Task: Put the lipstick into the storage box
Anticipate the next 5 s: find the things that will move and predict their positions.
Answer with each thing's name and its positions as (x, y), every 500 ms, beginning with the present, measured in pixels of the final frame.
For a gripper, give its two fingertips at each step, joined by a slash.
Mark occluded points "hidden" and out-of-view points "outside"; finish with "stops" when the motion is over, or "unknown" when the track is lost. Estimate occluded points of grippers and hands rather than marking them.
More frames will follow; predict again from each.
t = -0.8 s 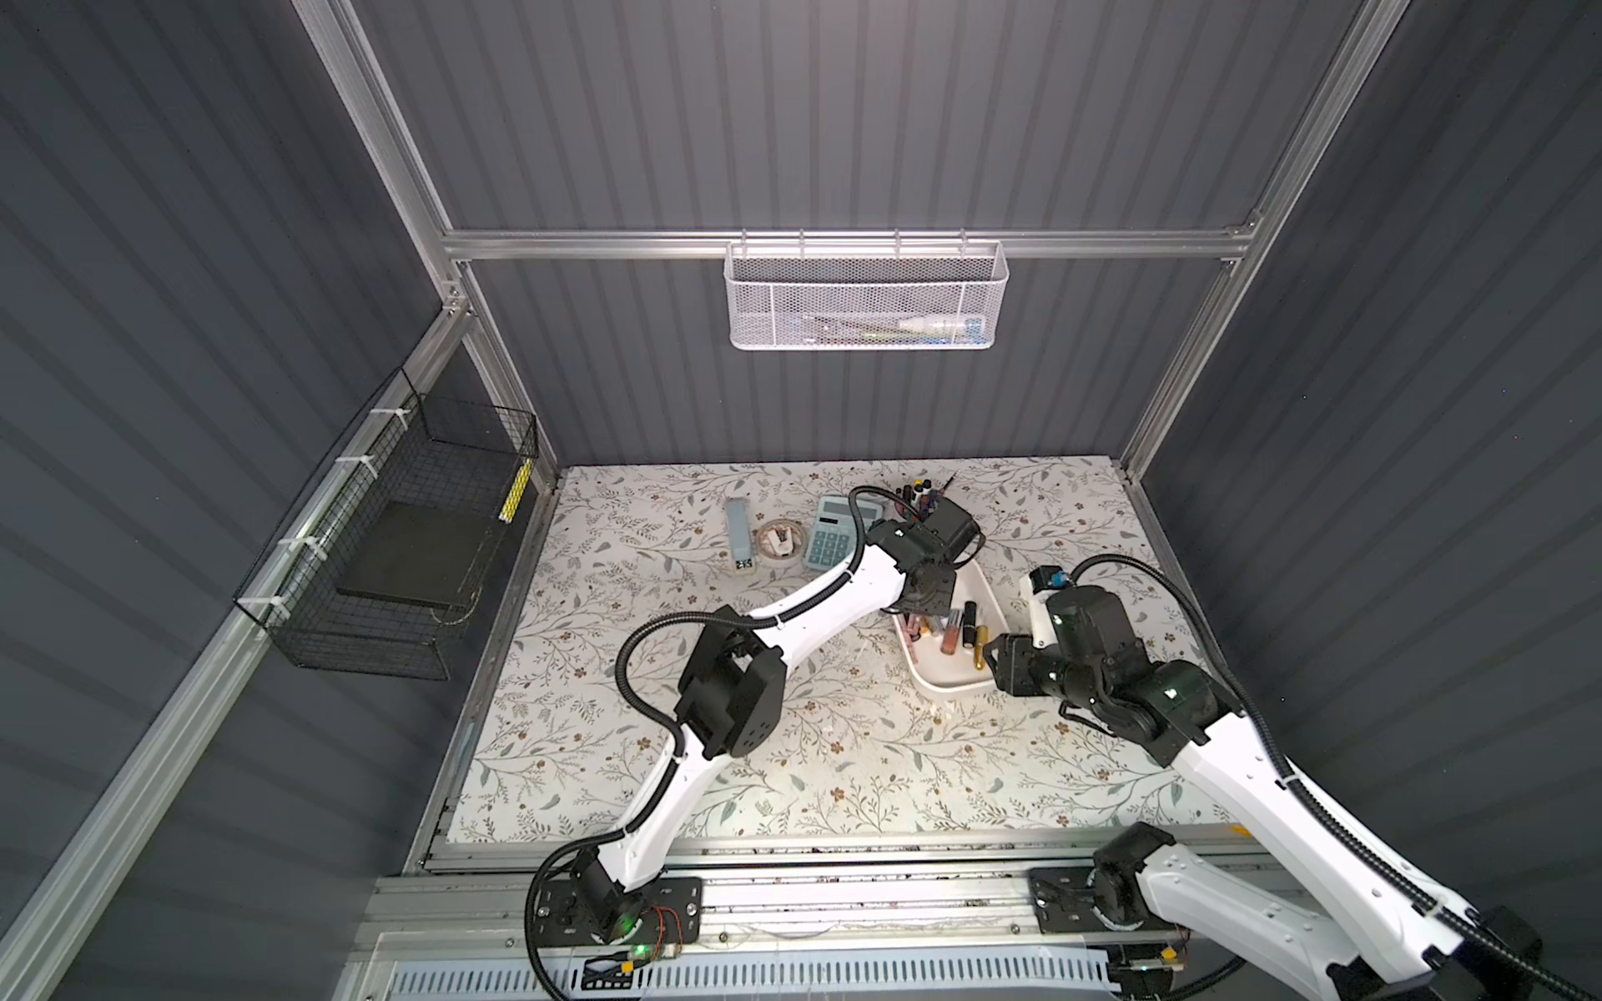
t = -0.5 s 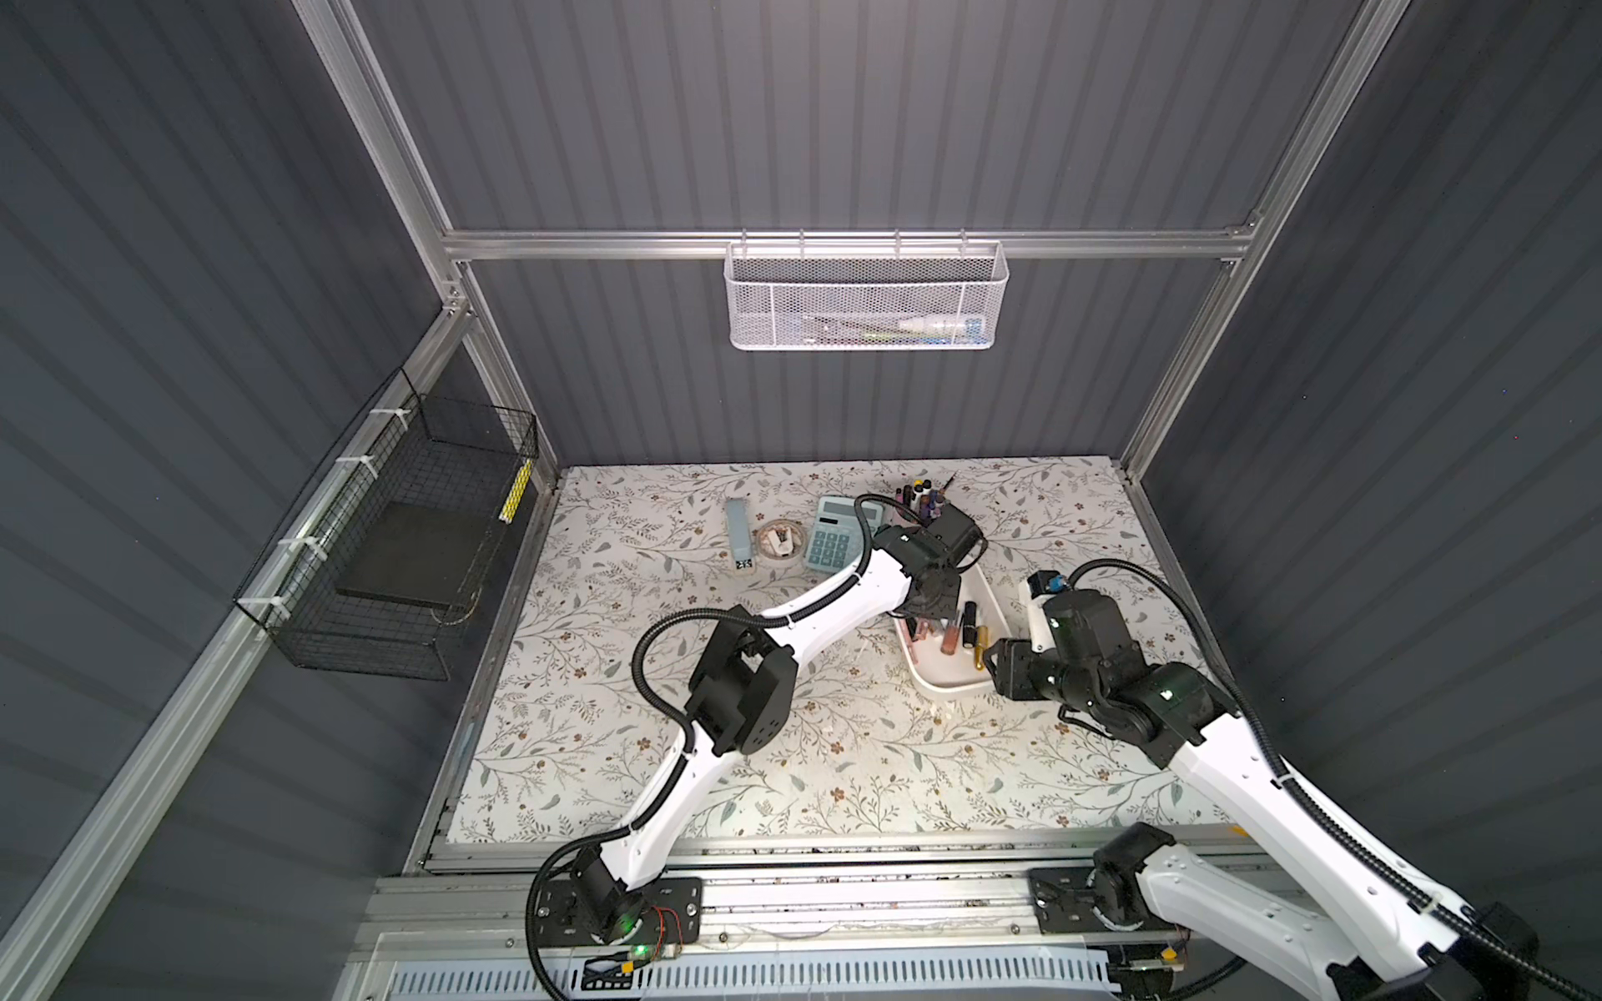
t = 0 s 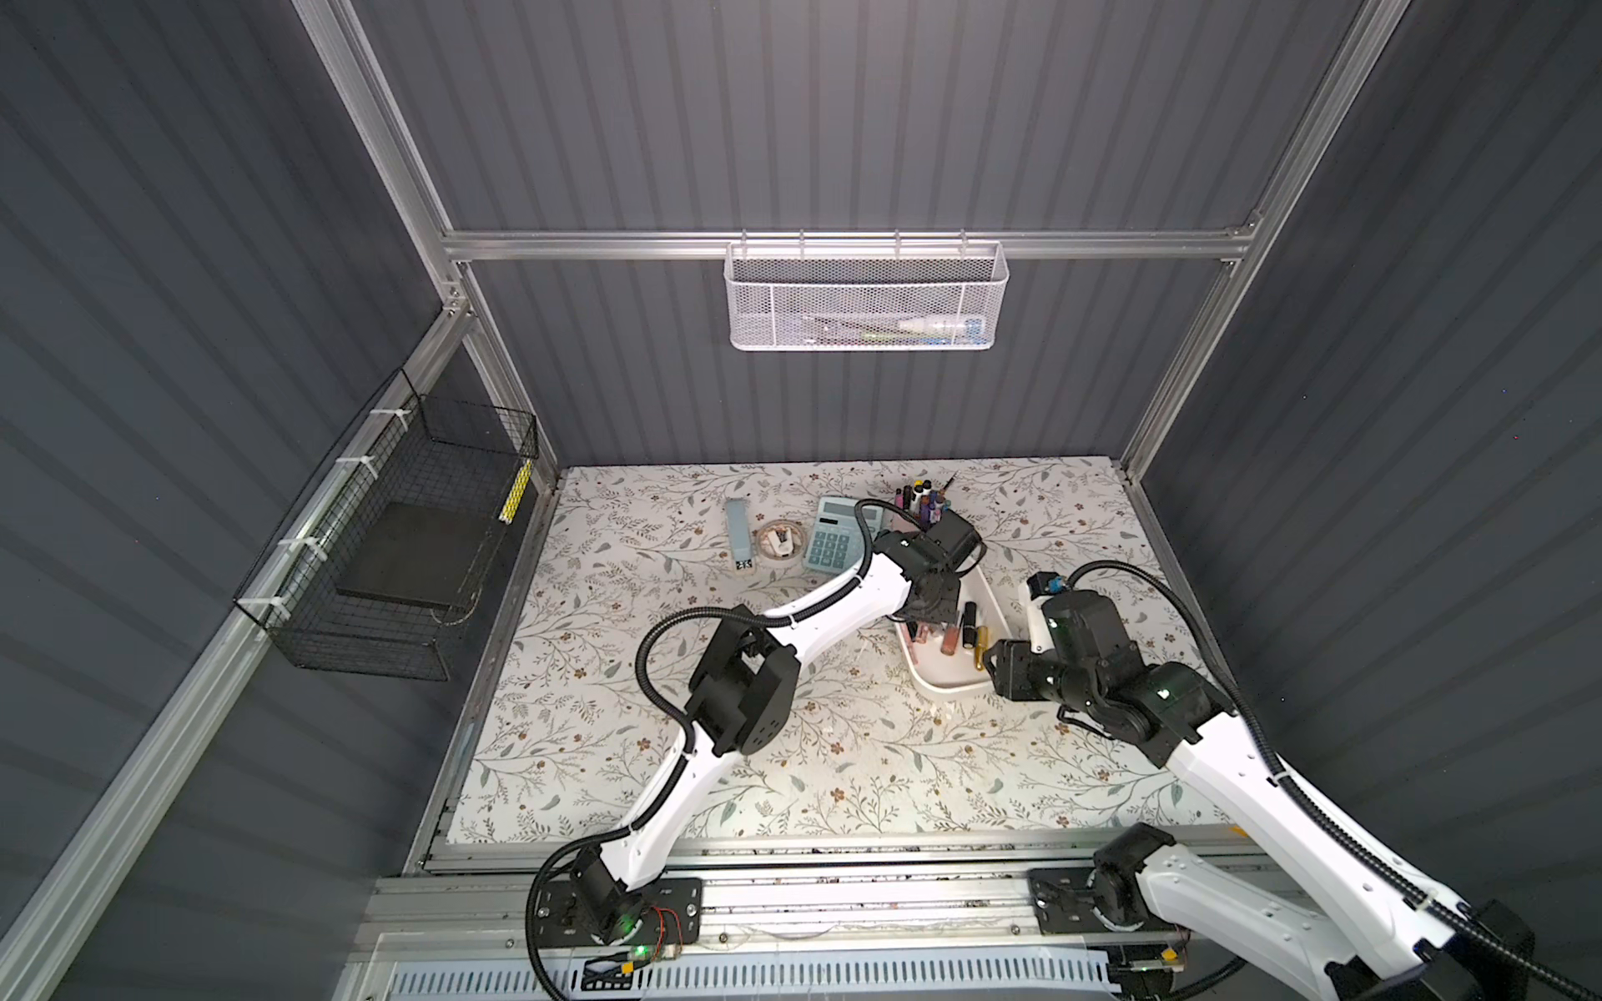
pink and blue lipstick: hidden hidden (718, 713) hidden hidden hidden hidden (733, 703) hidden hidden (936, 619)
robot's left gripper: (925, 608)/(935, 610) (925, 608)/(936, 610) (832, 598)/(870, 603) (720, 674)/(765, 677) (685, 713)/(729, 707) (696, 718)/(732, 709) (701, 712)/(735, 704) (722, 703)/(734, 700) (792, 631)/(804, 630) (883, 601)/(893, 600) (931, 599)/(941, 599)

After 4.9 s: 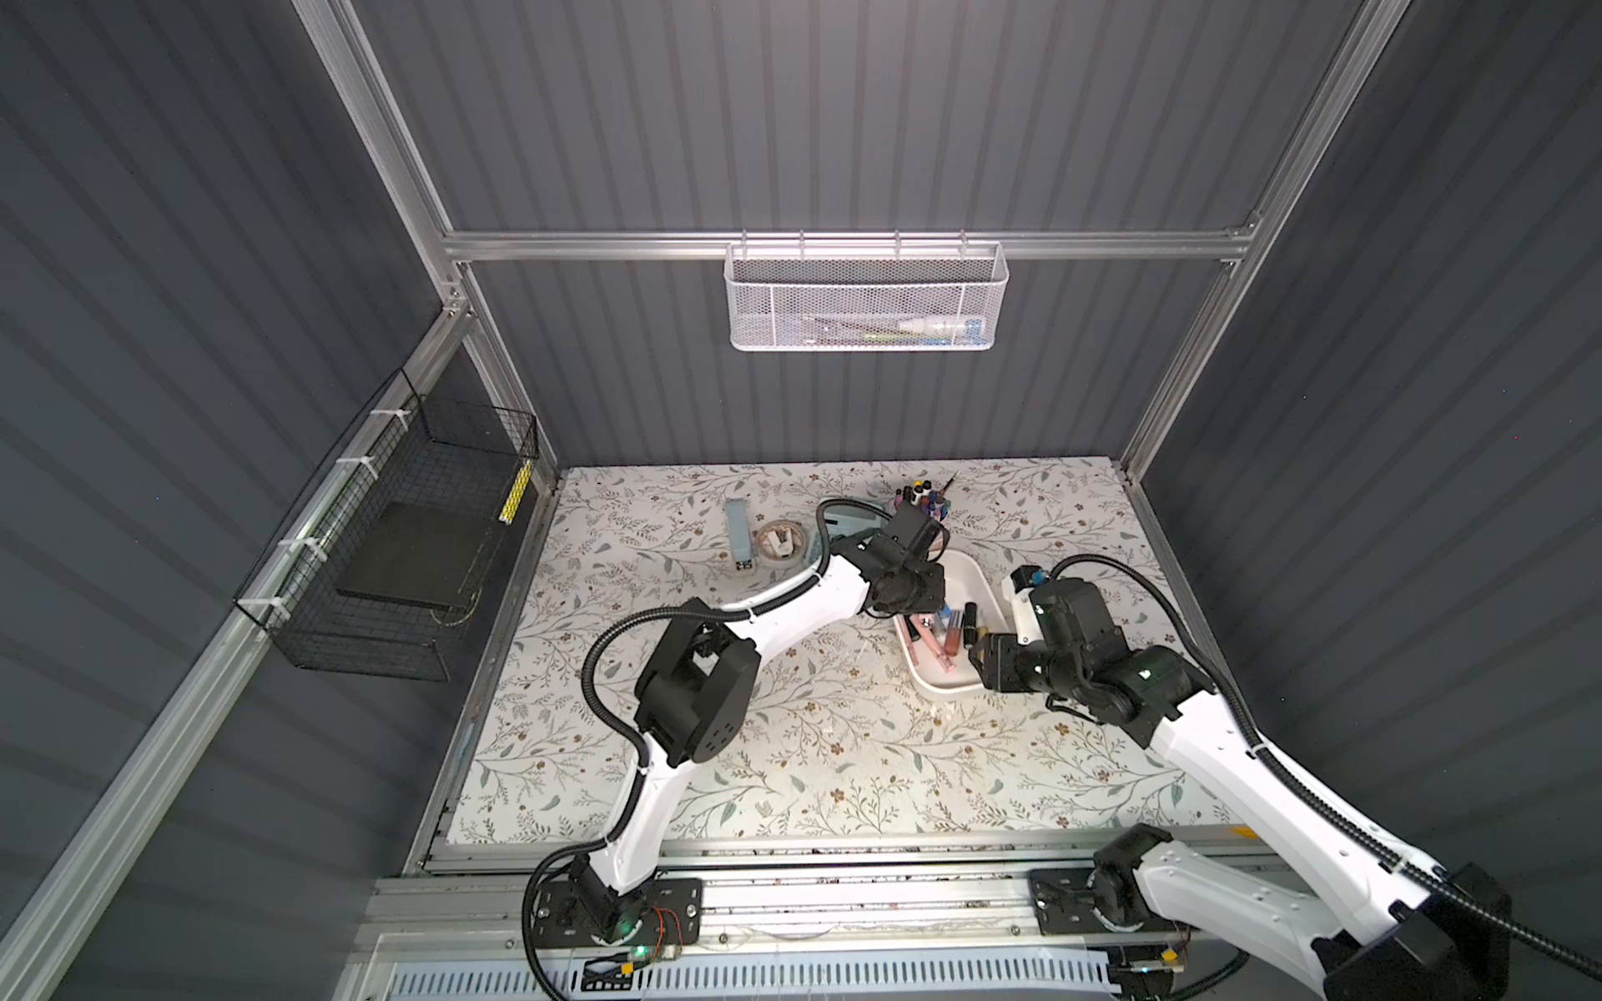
robot's left gripper: (926, 596)/(937, 596) (946, 618)/(956, 618) (940, 616)/(969, 614) (940, 601)/(1002, 608) (721, 612)/(787, 612) (656, 622)/(719, 607) (614, 606)/(676, 592) (603, 619)/(663, 605) (609, 623)/(669, 613) (620, 609)/(679, 603) (620, 609)/(679, 603)
robot's right gripper: (970, 655)/(1002, 655) (970, 657)/(1002, 657) (970, 658)/(1002, 658) (971, 659)/(1005, 659) (971, 650)/(1014, 650) (980, 642)/(1026, 644) (994, 633)/(1046, 627) (1054, 614)/(1112, 624) (1037, 602)/(1095, 606) stops

